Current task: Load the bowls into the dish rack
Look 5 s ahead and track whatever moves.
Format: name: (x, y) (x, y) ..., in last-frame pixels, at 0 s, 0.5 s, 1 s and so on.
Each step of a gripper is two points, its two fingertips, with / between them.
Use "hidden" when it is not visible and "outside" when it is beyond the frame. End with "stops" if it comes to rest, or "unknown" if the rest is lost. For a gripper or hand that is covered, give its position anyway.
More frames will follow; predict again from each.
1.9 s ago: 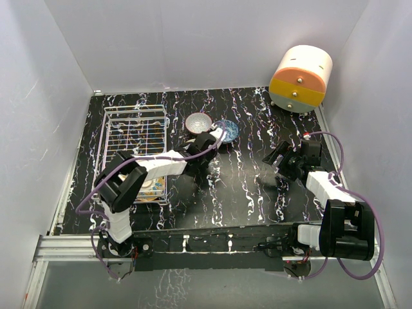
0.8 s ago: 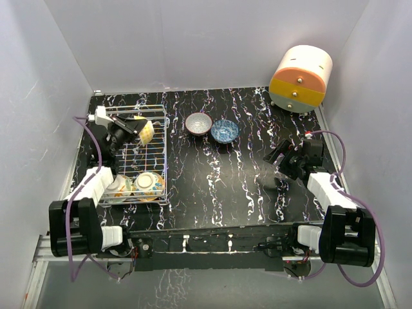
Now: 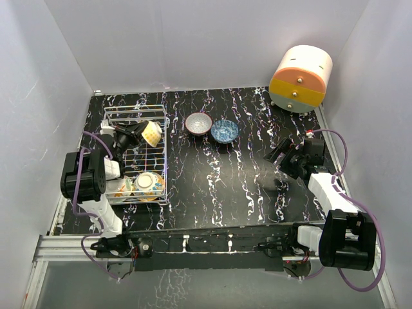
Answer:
yellow checked bowl: (151, 133) (145, 134) (142, 135) (141, 135) (139, 135) stops
left gripper: (148, 122)/(147, 125) (143, 123)/(141, 125) (140, 123)/(139, 126) (138, 125)/(136, 127) (135, 126)/(134, 129) (135, 128)/(133, 131) (136, 132)/(131, 138) (133, 137)/(124, 148) (126, 128)/(117, 139) (140, 116)/(128, 124) (151, 124)/(134, 127)

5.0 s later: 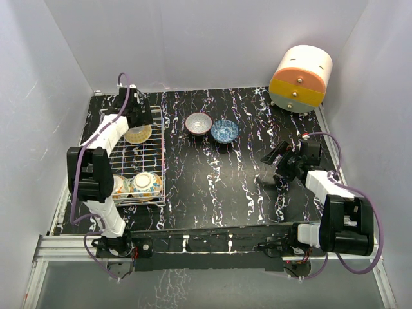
yellow checked bowl: (137, 133) (138, 133) (137, 132) (134, 136) (122, 156) (117, 163) stops
left gripper: (151, 124)/(134, 127) (150, 125)/(134, 127) (144, 125)/(133, 128) (139, 129)/(129, 132) (127, 148)/(117, 151) (123, 153)/(112, 157) (127, 146)/(110, 154) (172, 125)/(156, 132) (232, 133)/(218, 148) (249, 134)/(235, 149) (245, 141)/(234, 151)
right gripper: (261, 160)/(274, 172) (260, 160)/(274, 172) (259, 160)/(274, 172) (259, 161)/(274, 172) (259, 159)/(273, 171) (259, 160)/(272, 172) (259, 160)/(272, 171) (260, 157)/(274, 168) (267, 155)/(280, 167) (273, 154)/(285, 169) (273, 154)/(284, 170)

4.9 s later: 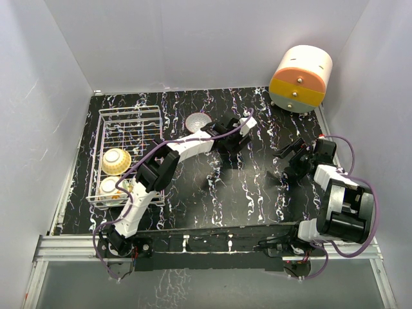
blue patterned bowl with dotted white outside: hidden hidden hidden (223, 135) (205, 126) (173, 125) (147, 125) (148, 130) (145, 130) (143, 129) (147, 127)
left gripper: (247, 141)/(234, 153) (234, 141)/(232, 144) (233, 142)/(231, 144) (232, 141)/(230, 143) (215, 128)/(213, 131) (178, 119)/(176, 122) (148, 113)/(147, 116) (149, 118)/(148, 120) (145, 117)/(144, 120) (143, 117)/(141, 120) (145, 115)/(144, 117)

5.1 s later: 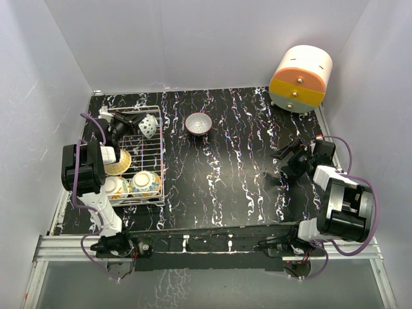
blue patterned bowl with dotted white outside: (148, 126) (147, 127) (147, 127) (146, 135) (146, 141) (146, 143) (146, 143) (145, 143) (140, 141) (134, 133) (129, 131)
left gripper: (146, 114)/(145, 117) (146, 117)/(144, 120) (146, 121)/(144, 124) (143, 129)/(135, 142) (138, 131)/(127, 145) (137, 118)/(125, 128) (150, 122)/(135, 127) (154, 133)/(137, 136) (151, 133)/(135, 136) (143, 129)/(130, 131) (141, 124)/(126, 127)

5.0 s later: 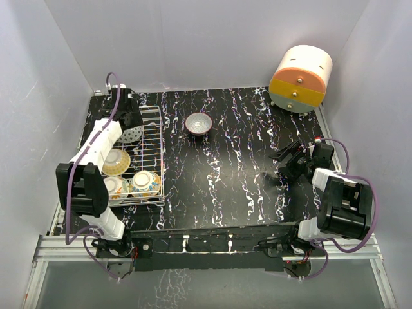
blue patterned bowl with dotted white outside: (129, 131) (129, 131) (129, 131) (128, 131) (122, 132) (118, 132) hidden (117, 133) stops
left gripper: (141, 124)/(126, 127) (141, 121)/(125, 127) (139, 124)/(126, 128) (137, 126)/(124, 129) (132, 127)/(119, 129) (133, 125)/(116, 128) (156, 110)/(141, 119) (216, 125)/(205, 140) (220, 129)/(208, 143) (222, 131)/(210, 144) (216, 130)/(208, 141)

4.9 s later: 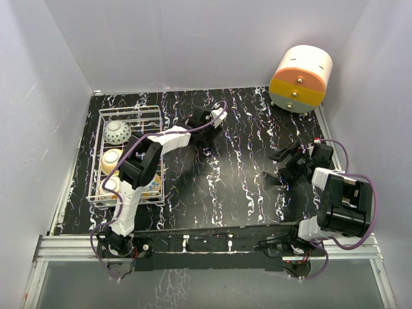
grey bowl with red rim: (198, 124) (197, 123) hidden (173, 109) (149, 124) (145, 129) (147, 131) (145, 136) (146, 134) (149, 128) (150, 133)
left gripper: (220, 129)/(209, 143) (207, 133)/(205, 135) (203, 135)/(201, 137) (181, 110)/(179, 112) (150, 114)/(149, 116) (144, 117)/(143, 120) (145, 119)/(144, 121) (145, 124)/(143, 126) (145, 122)/(143, 124) (146, 117)/(144, 121) (145, 123)/(141, 134)

